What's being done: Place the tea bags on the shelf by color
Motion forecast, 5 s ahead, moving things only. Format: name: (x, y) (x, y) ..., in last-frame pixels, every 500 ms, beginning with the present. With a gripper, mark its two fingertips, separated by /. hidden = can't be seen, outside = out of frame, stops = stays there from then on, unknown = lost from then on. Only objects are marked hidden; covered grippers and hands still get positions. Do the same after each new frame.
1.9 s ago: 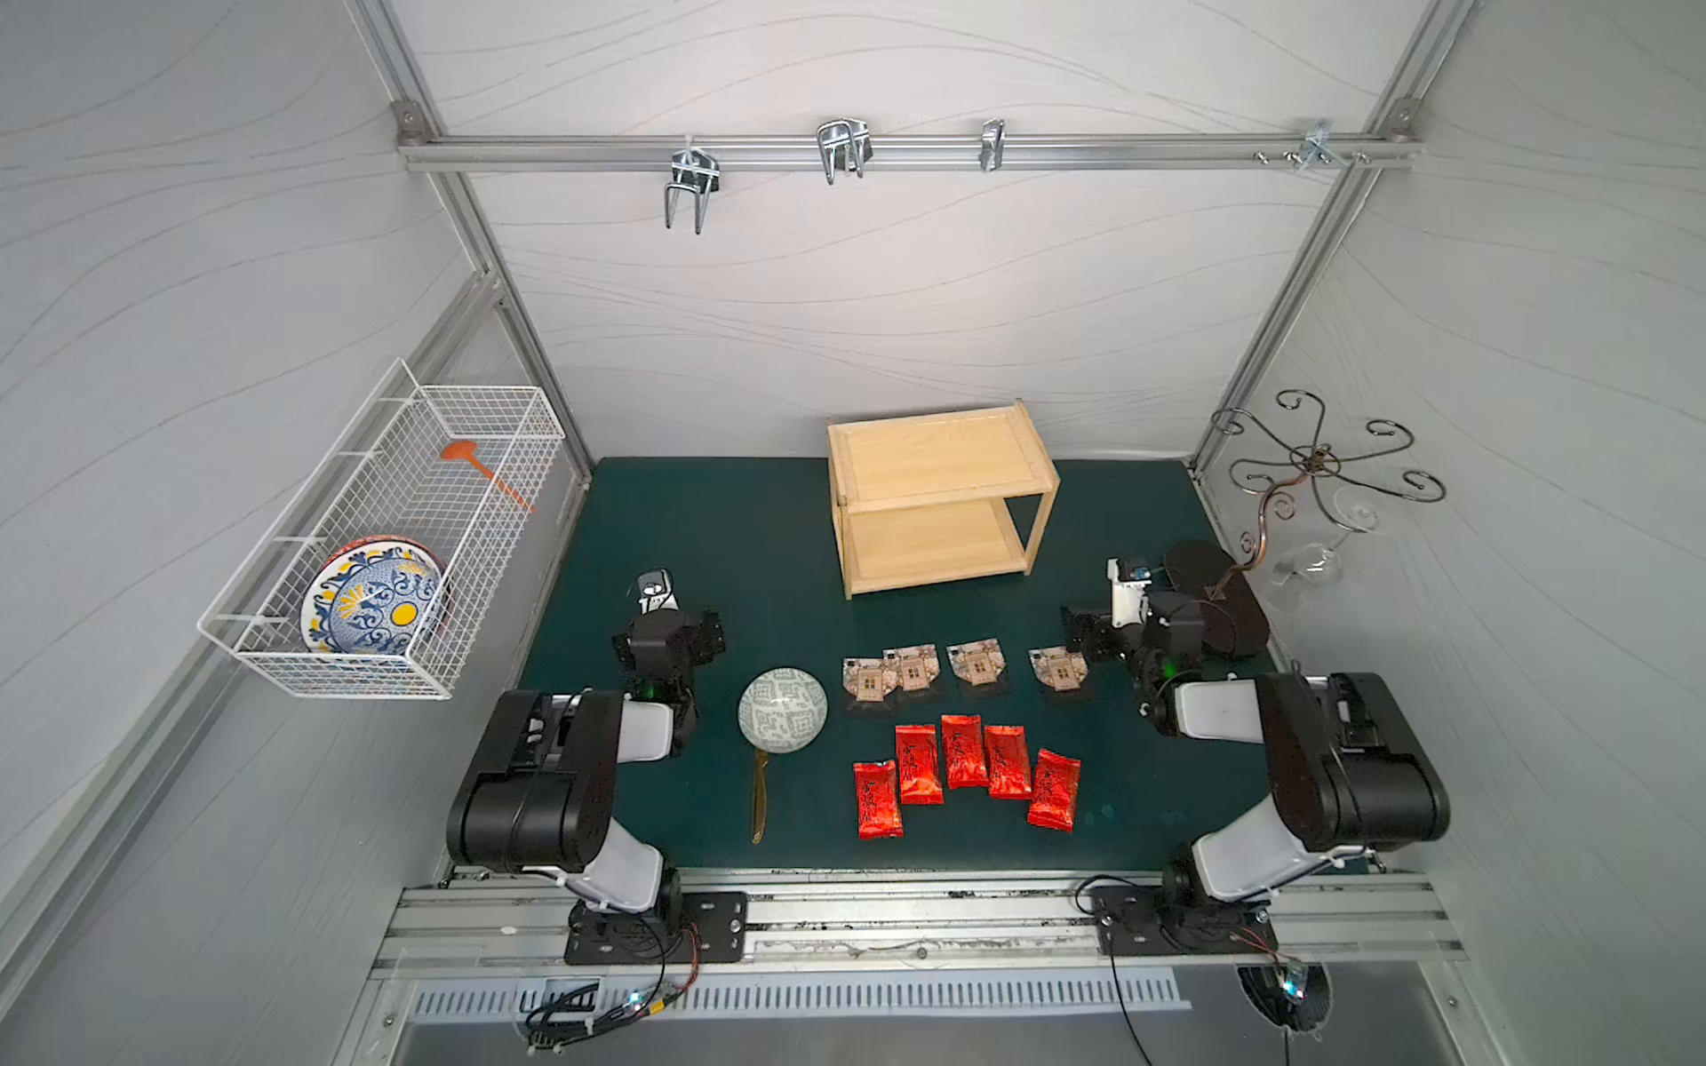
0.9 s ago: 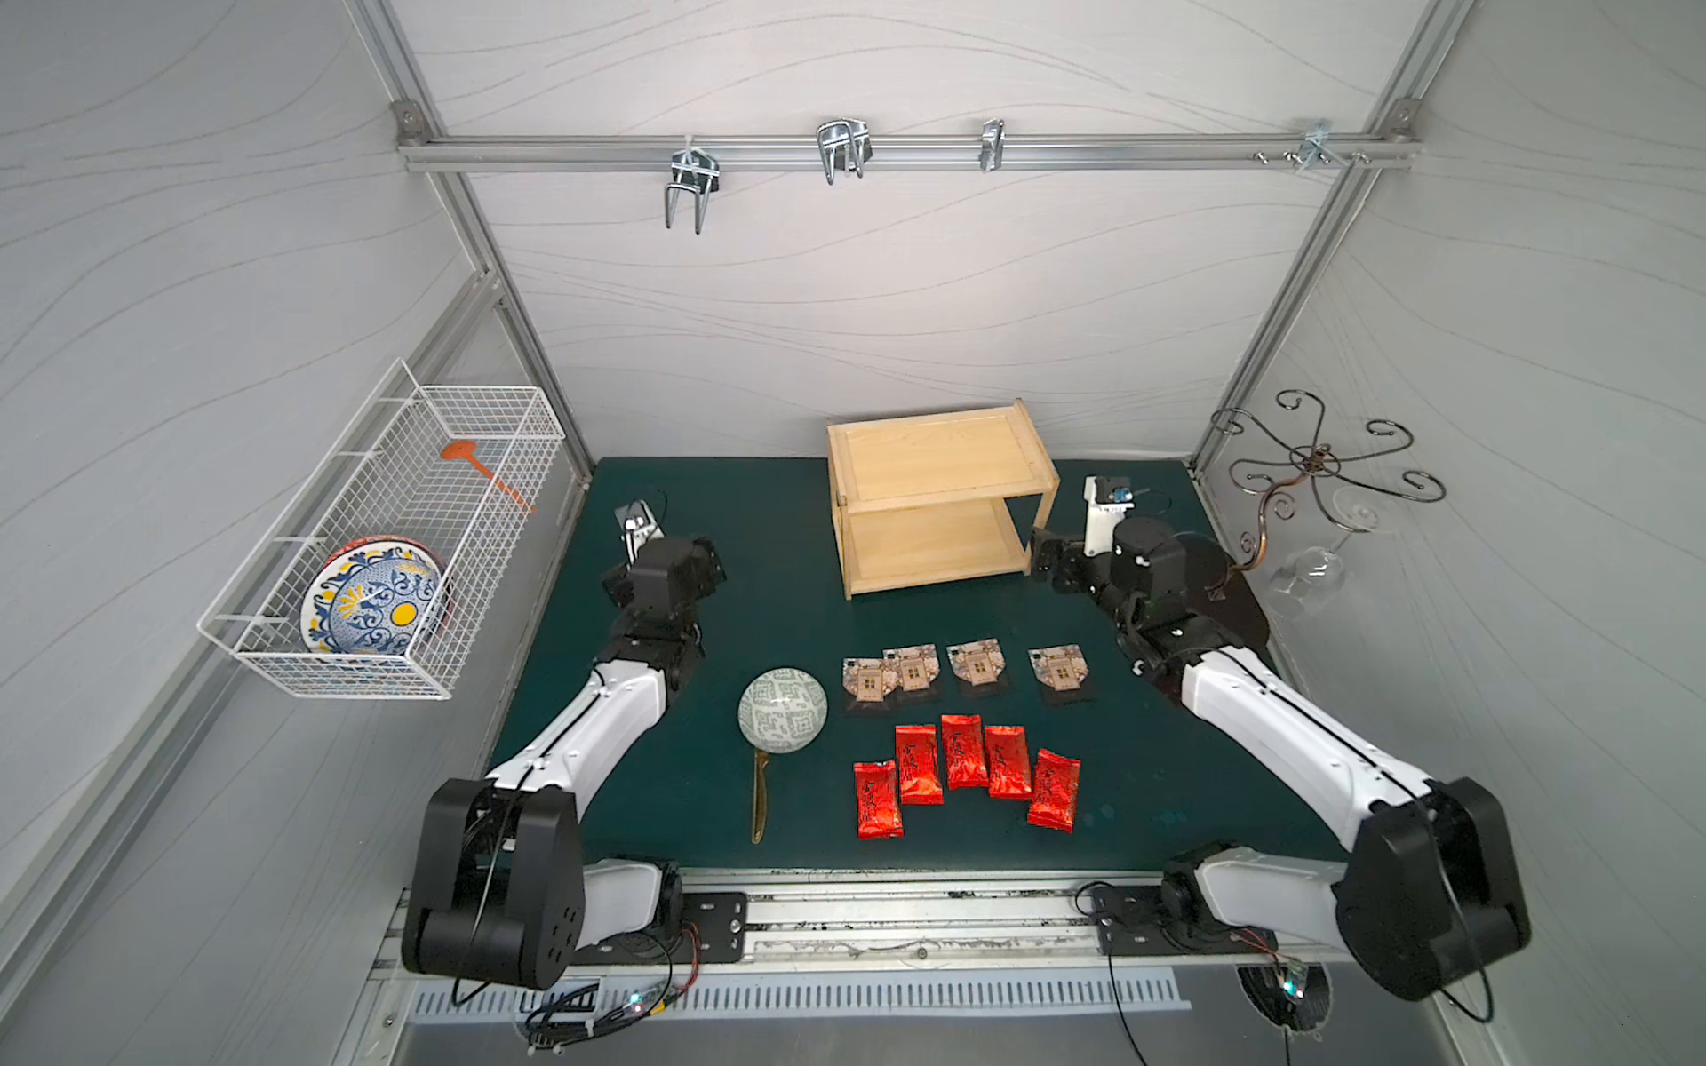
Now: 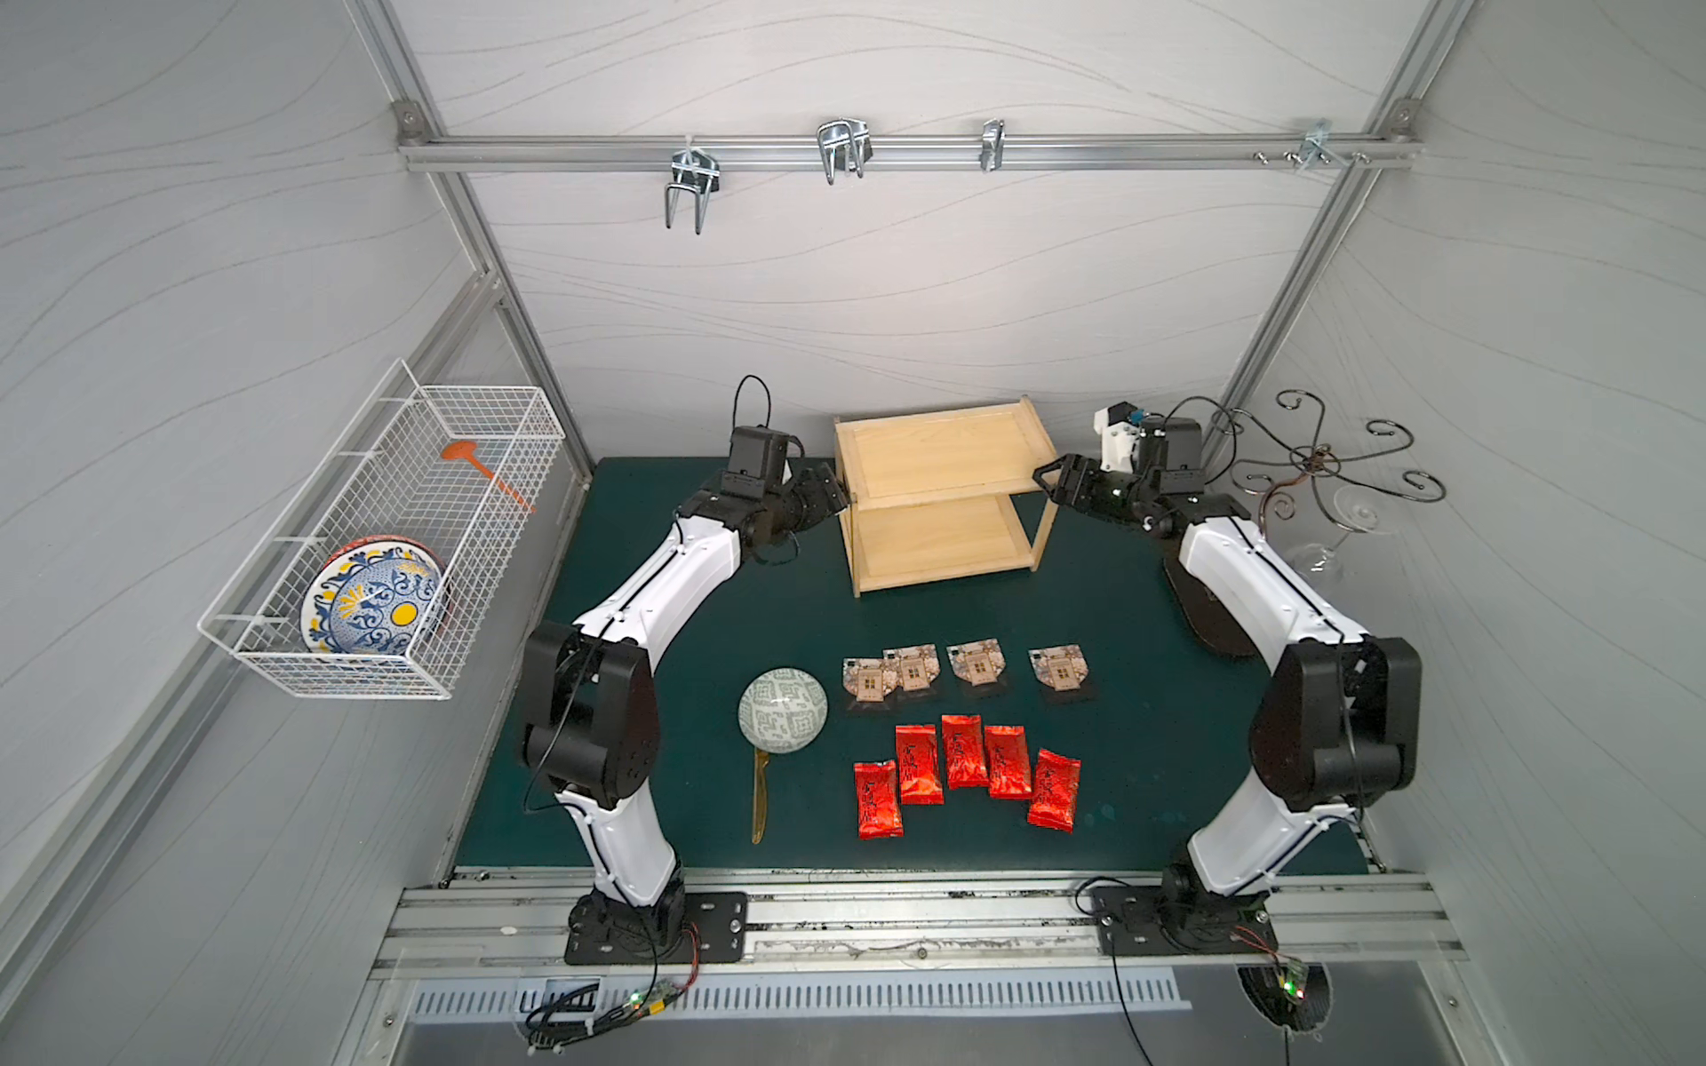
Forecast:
left gripper: (848, 501)/(840, 477) (856, 490)/(848, 469) (837, 488)/(829, 464) (874, 482)/(864, 456) (885, 480)/(874, 456) (861, 496)/(853, 472) (857, 577)/(861, 557) (853, 658)/(869, 642) (858, 666)/(877, 650) stops
right gripper: (1037, 482)/(1045, 464) (1016, 501)/(1018, 482) (1034, 493)/(1040, 474) (1050, 453)/(1056, 434) (1026, 466)/(1034, 448) (1040, 488)/(1045, 469) (974, 578)/(978, 561) (909, 669)/(912, 653) (901, 677)/(904, 661) stops

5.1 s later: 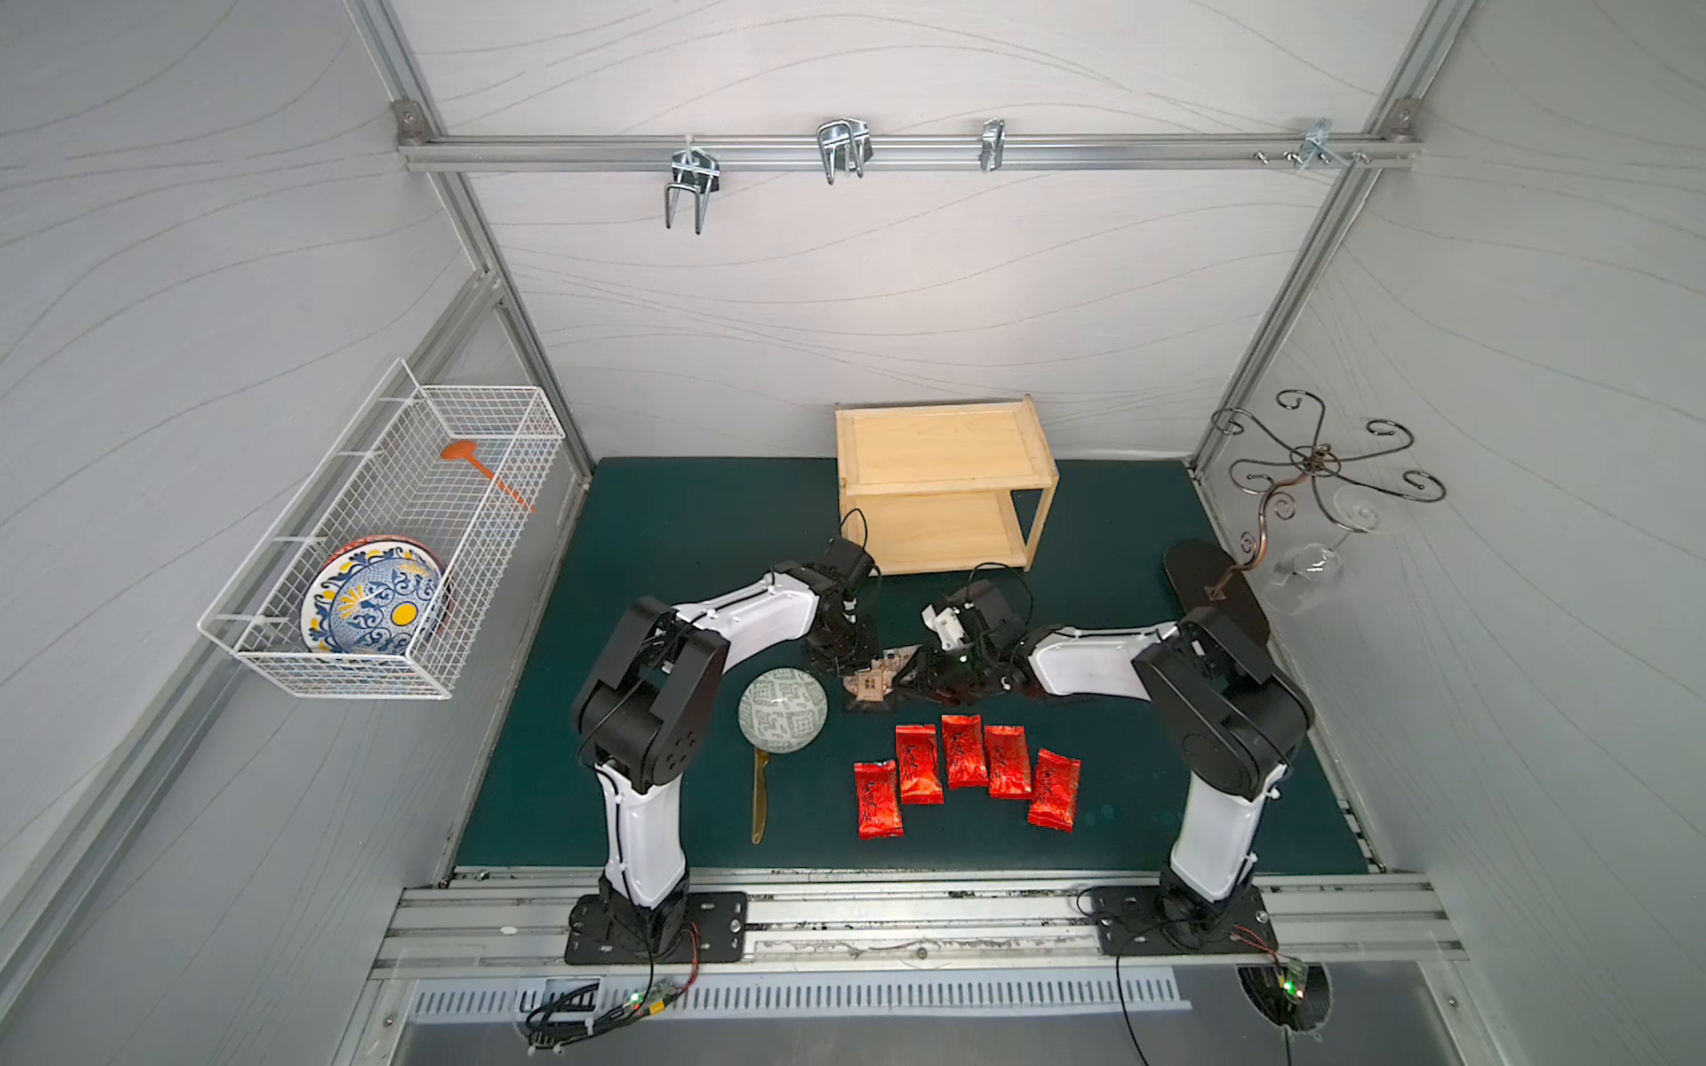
beige and black tea bag: (869, 685) (869, 685) (872, 661) (875, 617) (878, 517) (876, 464) stops
left gripper: (850, 674)/(872, 661) (844, 679)/(865, 665) (846, 644)/(860, 625) (847, 606)/(852, 581) (830, 596)/(832, 570) (825, 595)/(825, 568) (826, 600)/(826, 574) (826, 604)/(826, 577) (829, 610)/(829, 584) (866, 661)/(874, 640) (882, 677)/(896, 658)
right gripper: (893, 688)/(896, 669) (889, 685)/(889, 676) (890, 664)/(890, 656) (894, 622)/(894, 614) (897, 518)/(897, 510) (895, 464)/(895, 456) (891, 459)/(891, 451) (887, 461)/(889, 451) (898, 445)/(904, 429) (946, 600)/(949, 581) (952, 661)/(957, 640)

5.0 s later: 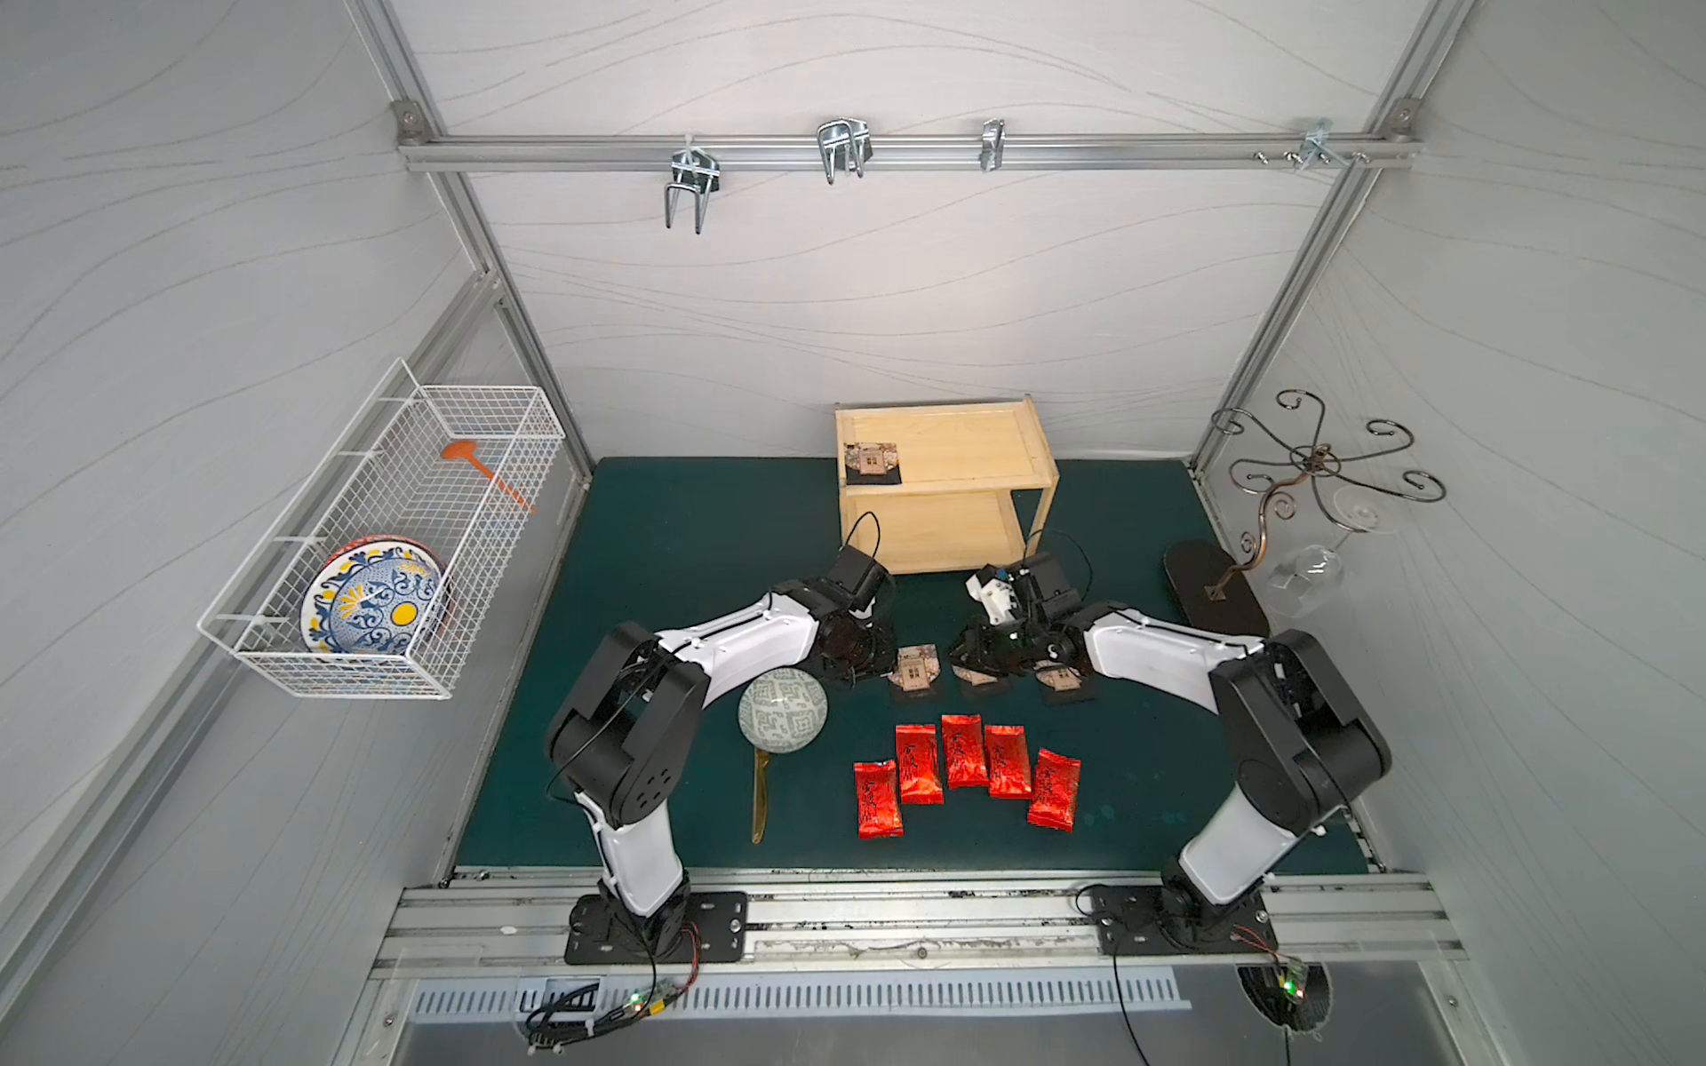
beige and black tea bag: (912, 672) (912, 672) (912, 669) (912, 669) (946, 594) (938, 474) (927, 452) stops
left gripper: (882, 677)/(896, 658) (896, 677)/(906, 658) (898, 677)/(909, 658) (898, 677)/(909, 658) (864, 605)/(866, 581) (853, 610)/(856, 586) (855, 621)/(860, 597) (856, 624)/(861, 600) stops
right gripper: (952, 661)/(957, 640) (941, 666)/(949, 648) (933, 669)/(944, 650) (928, 669)/(930, 661) (965, 592)/(965, 584) (954, 472)/(954, 464) (943, 450)/(943, 442) (939, 451)/(939, 443) (945, 474)/(947, 463) (954, 499)/(957, 484) (962, 525)/(968, 506)

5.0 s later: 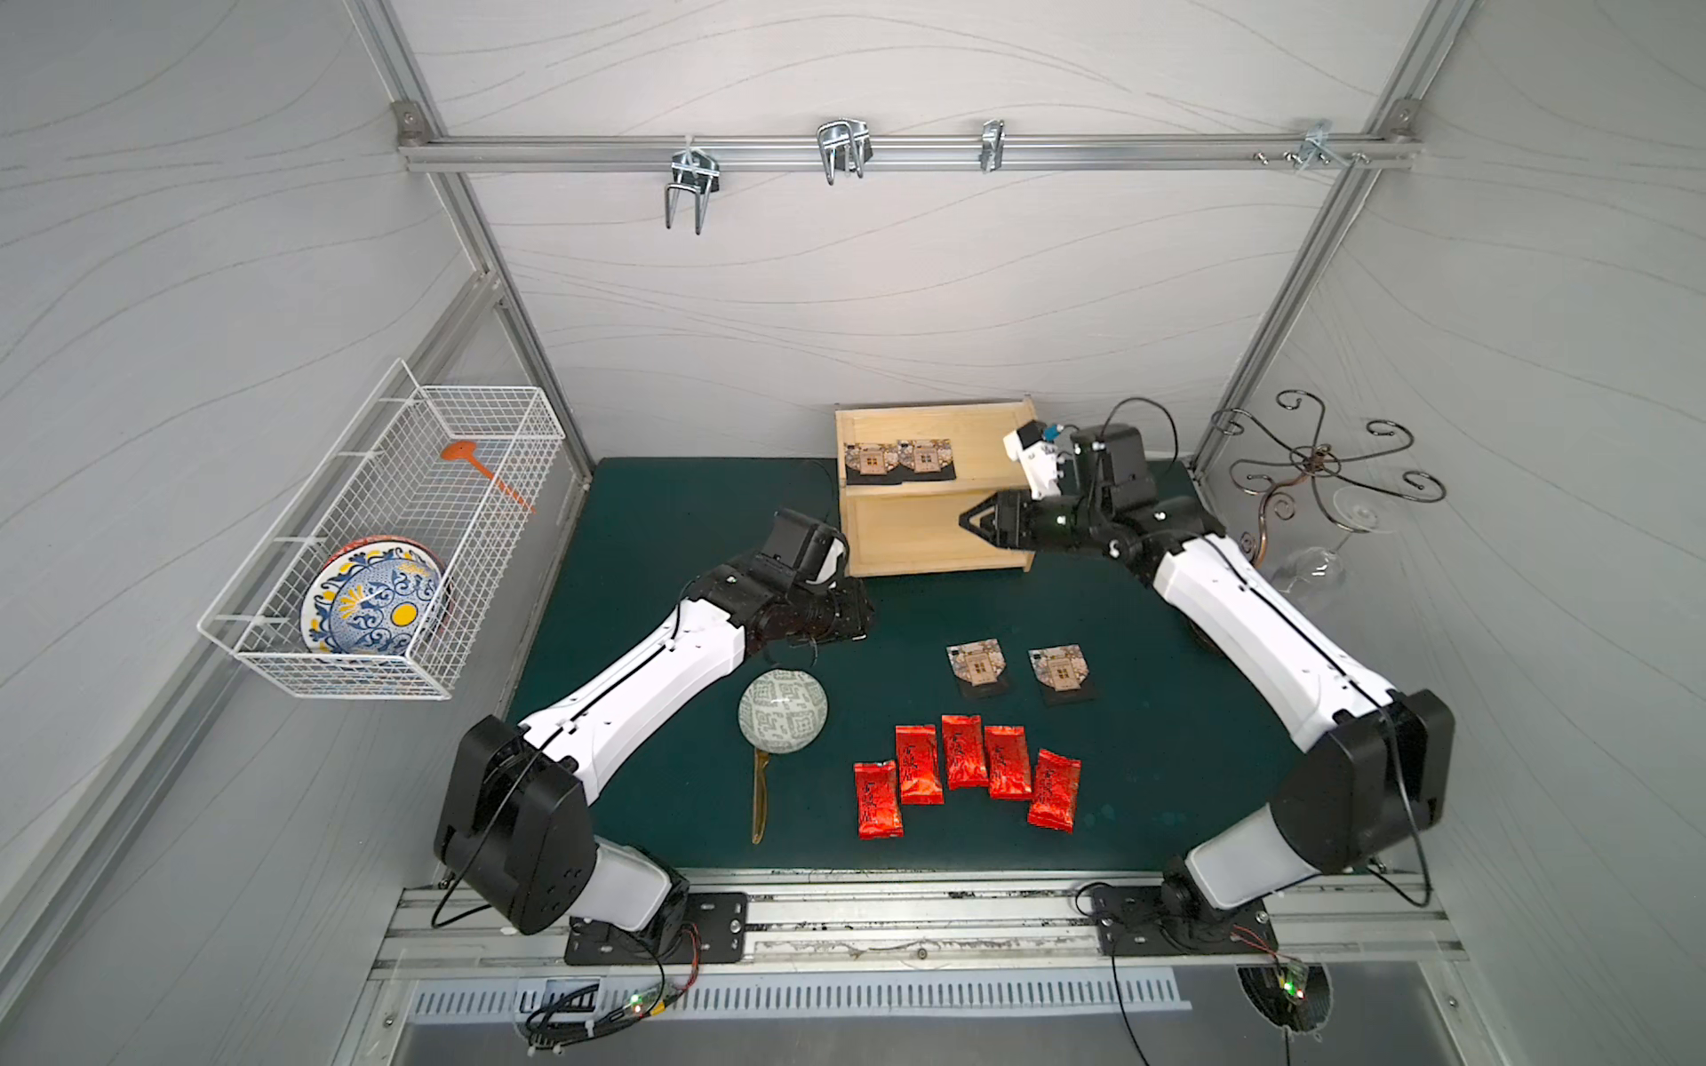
beige and black tea bag: (978, 666) (978, 666) (978, 666) (980, 665) (979, 664) (983, 631) (977, 509) (968, 442) (965, 448) stops
left gripper: (866, 632)/(872, 608) (921, 675)/(931, 654) (952, 676)/(963, 657) (967, 677)/(977, 658) (966, 677)/(976, 658) (927, 647)/(937, 628) (899, 621)/(905, 598) (896, 618)/(901, 594) stops
right gripper: (962, 525)/(968, 506) (992, 652)/(1001, 633) (996, 658)/(1006, 638) (997, 659)/(1006, 640) (995, 656)/(999, 646) (996, 626)/(996, 618) (992, 500)/(992, 492) (981, 434)/(981, 426) (978, 440)/(978, 434) (978, 429)/(984, 418) (983, 422)/(990, 407)

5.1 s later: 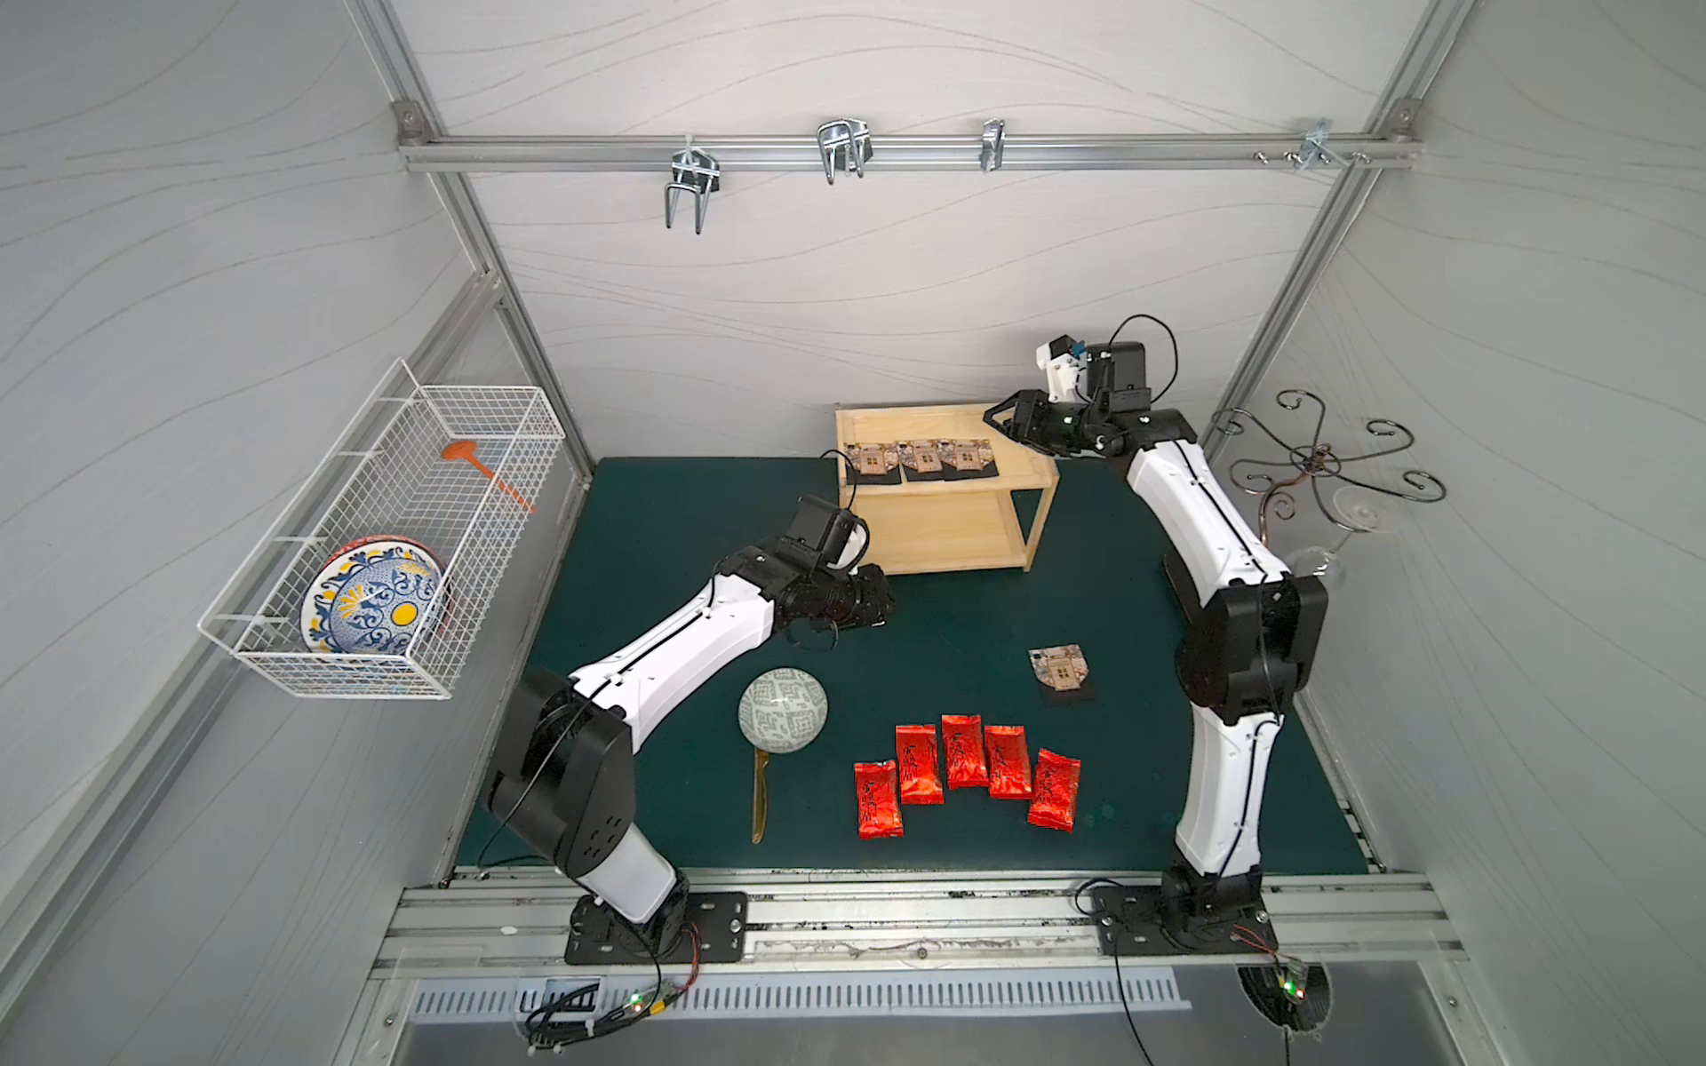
beige and black tea bag: (1061, 672) (1061, 672) (1061, 672) (1041, 667) (973, 669) (962, 669) (963, 669) (964, 668) (963, 663) (982, 589) (1010, 474)
left gripper: (885, 618)/(890, 594) (893, 640)/(901, 618) (906, 648)/(912, 626) (906, 651)/(914, 629) (918, 664)/(928, 644) (942, 678)/(953, 659) (956, 682)/(967, 664) (954, 682)/(964, 664) (943, 677)/(954, 658) (916, 650)/(925, 630) (892, 619)/(898, 596)
right gripper: (984, 421)/(992, 405) (997, 616)/(1002, 597) (1045, 669)/(1050, 653) (1025, 661)/(1031, 645) (966, 664)/(973, 646) (976, 662)/(985, 643) (988, 661)/(998, 640) (982, 660)/(991, 642) (980, 653)/(983, 645) (1000, 581)/(1002, 573) (1029, 466)/(1029, 458)

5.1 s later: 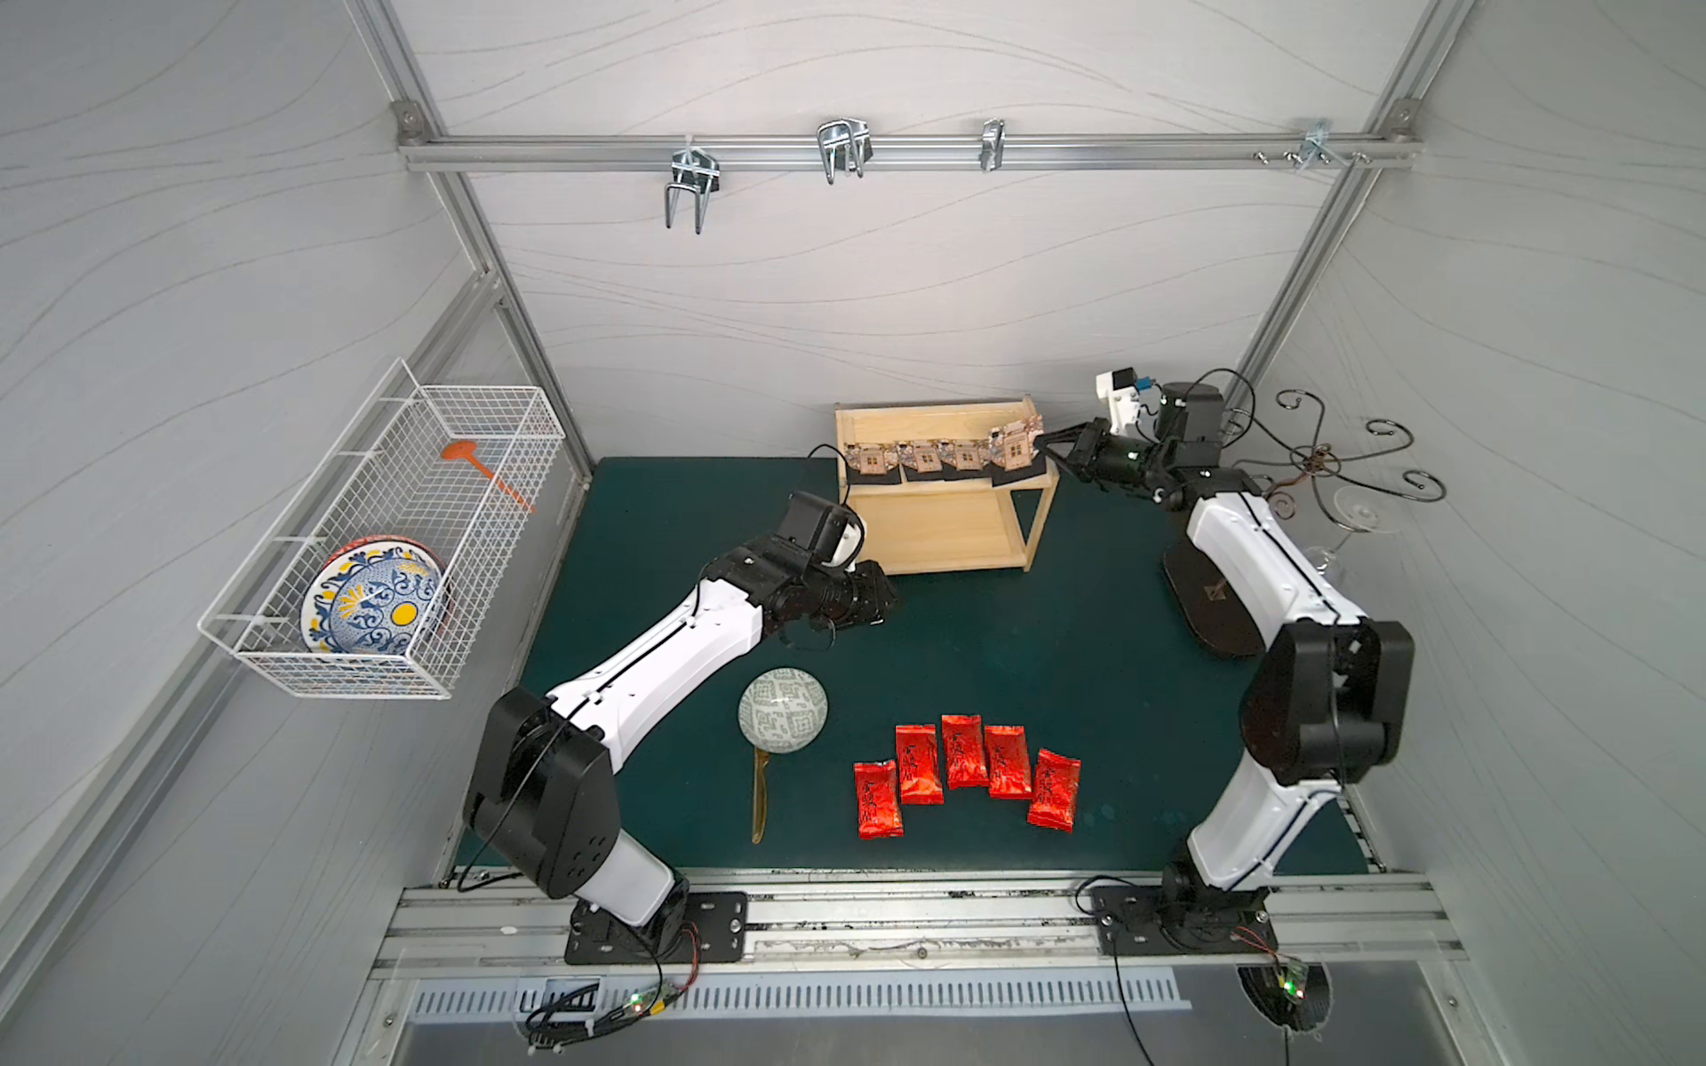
red foil tea bag: (962, 752) (962, 752) (962, 752) (962, 752) (962, 752) (962, 752) (962, 752) (962, 752) (961, 747) (951, 724) (942, 702)
left gripper: (888, 613)/(893, 589) (884, 625)/(889, 601) (882, 626)/(888, 602) (881, 624)/(887, 600) (876, 623)/(881, 599) (868, 629)/(873, 605) (857, 668)/(861, 644) (875, 685)/(880, 664) stops
right gripper: (1034, 442)/(1034, 434) (1035, 423)/(1035, 416) (1031, 422)/(1032, 416) (1030, 424)/(1034, 414) (1029, 419)/(1036, 403) (999, 485)/(1002, 466) (963, 671)/(957, 649) (967, 773)/(956, 752) (961, 767)/(951, 744) (956, 725)/(948, 707) (951, 683)/(945, 670)

